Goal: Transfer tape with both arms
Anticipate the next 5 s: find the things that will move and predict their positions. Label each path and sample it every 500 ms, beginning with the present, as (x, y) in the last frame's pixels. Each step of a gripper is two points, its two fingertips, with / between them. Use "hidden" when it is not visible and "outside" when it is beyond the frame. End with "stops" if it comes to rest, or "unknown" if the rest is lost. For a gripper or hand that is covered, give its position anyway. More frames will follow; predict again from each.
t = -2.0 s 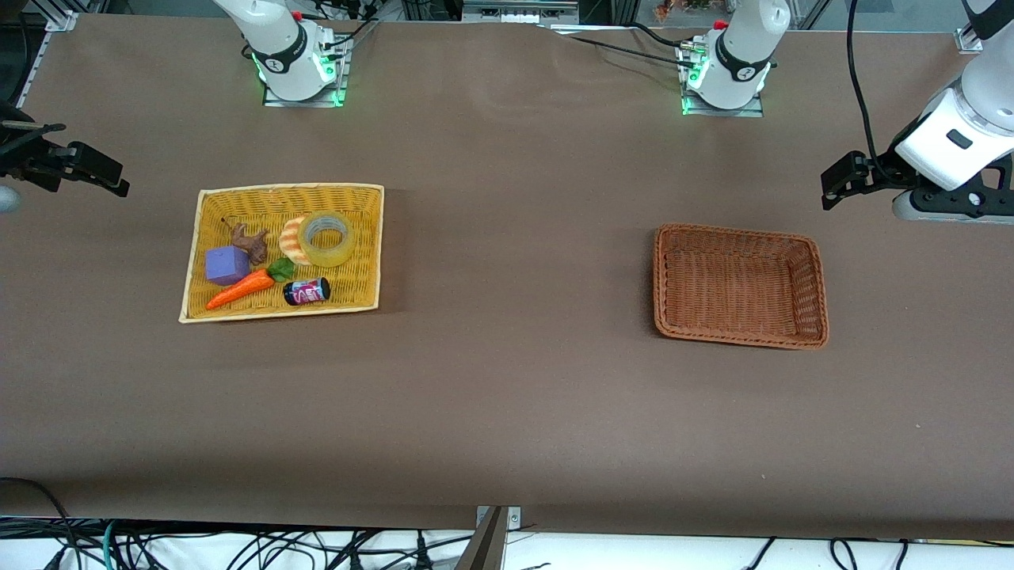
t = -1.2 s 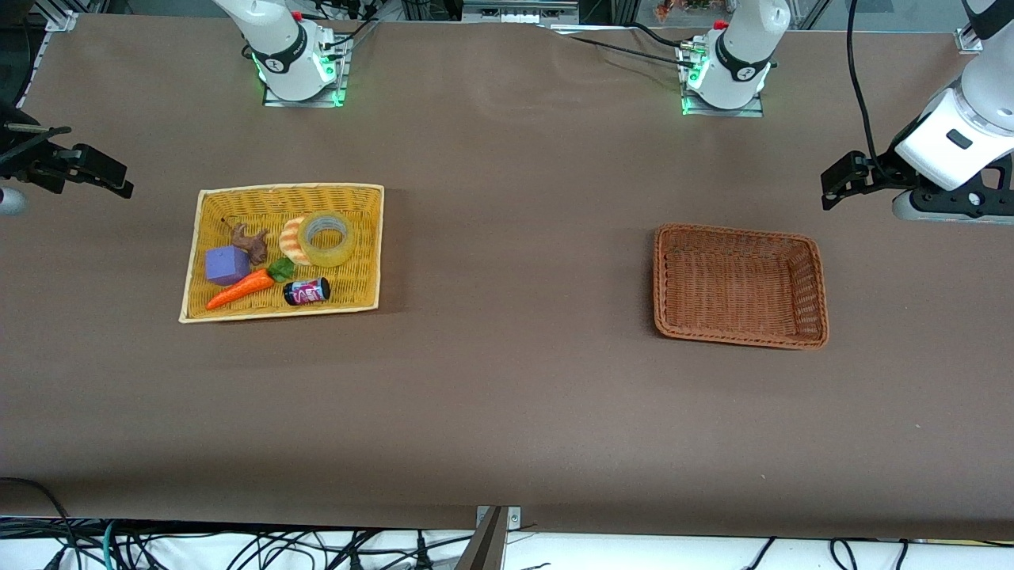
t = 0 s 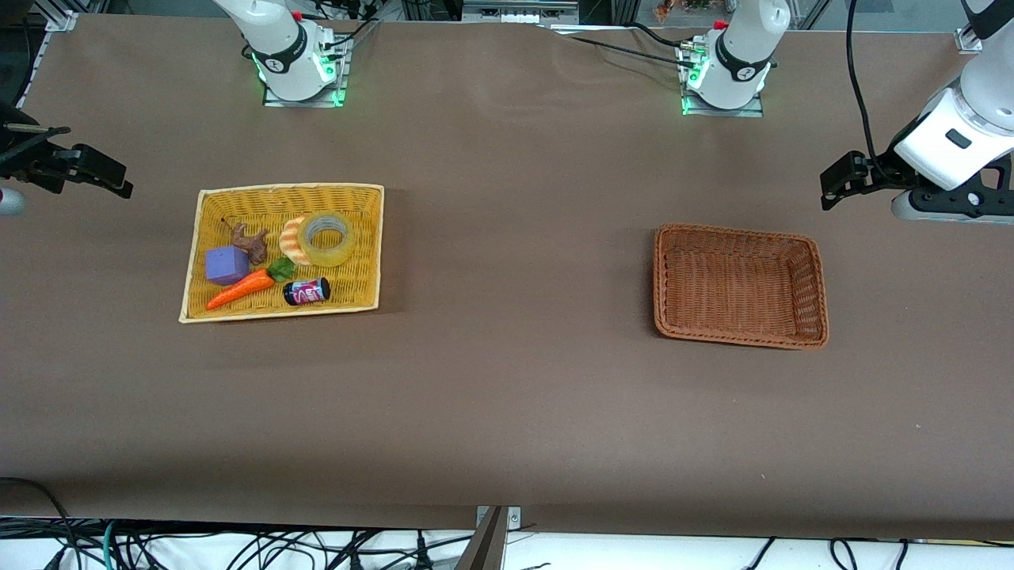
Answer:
yellow tape roll: (326, 239) (326, 239) (326, 239) (326, 239) (326, 239) (326, 239) (326, 239) (335, 241) (387, 247) (454, 252) (507, 257)
robot's right gripper: (64, 187)/(127, 192) (64, 188)/(127, 192) (72, 194)/(134, 198) (151, 243)/(205, 244) (267, 254)/(310, 254) (279, 243)/(320, 243) (285, 238)/(325, 238) (308, 241)/(320, 240) (298, 246)/(308, 245) (392, 238)/(403, 239) (483, 250)/(493, 252)

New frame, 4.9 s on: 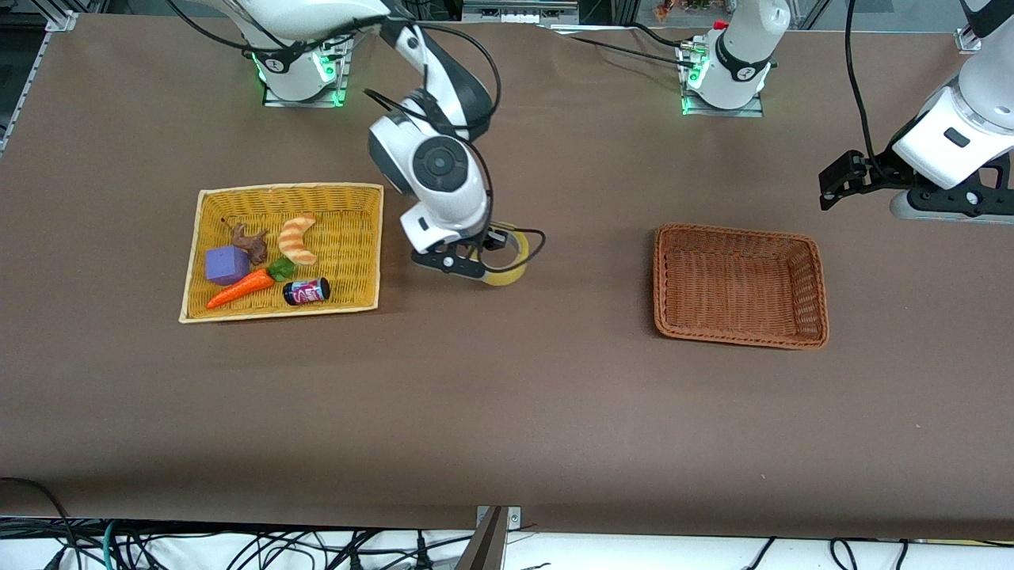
yellow tape roll: (502, 256) (518, 258) (530, 261) (531, 266) (531, 266) (531, 266) (531, 266) (533, 267) (534, 268) (568, 268) (670, 267)
robot's left gripper: (825, 203)/(889, 207) (824, 203)/(889, 207) (824, 203)/(889, 207) (823, 203)/(888, 207) (807, 202)/(870, 208) (696, 204)/(751, 217) (580, 236)/(623, 252) (539, 250)/(577, 266) (544, 264)/(566, 275) (570, 279)/(579, 283) (703, 275)/(713, 280)
robot's right gripper: (470, 245)/(480, 248) (504, 249)/(513, 252) (501, 251)/(511, 254) (488, 252)/(522, 261) (309, 280)/(365, 278) (185, 277)/(244, 278) (79, 236)/(132, 244) (50, 185)/(107, 192) (64, 189)/(125, 196) (64, 197)/(125, 204) (65, 198)/(126, 205)

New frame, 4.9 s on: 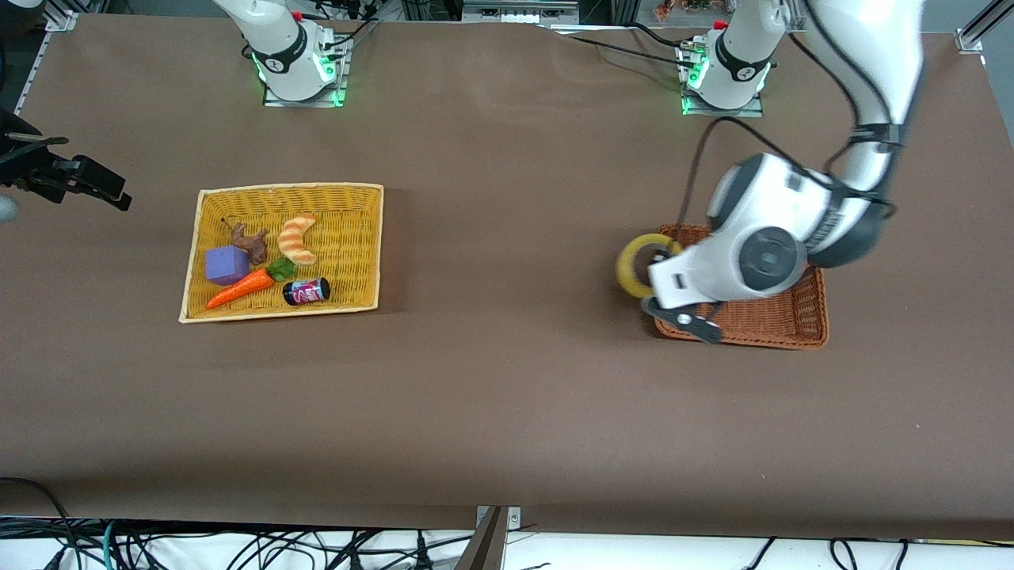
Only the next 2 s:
yellow tape roll: (648, 266) (726, 271) (735, 280) (740, 278) (743, 275)
robot's left gripper: (666, 273)/(677, 278) (744, 277)/(753, 283) (751, 284)/(762, 293) (779, 271)/(821, 302) (837, 229)/(900, 250)

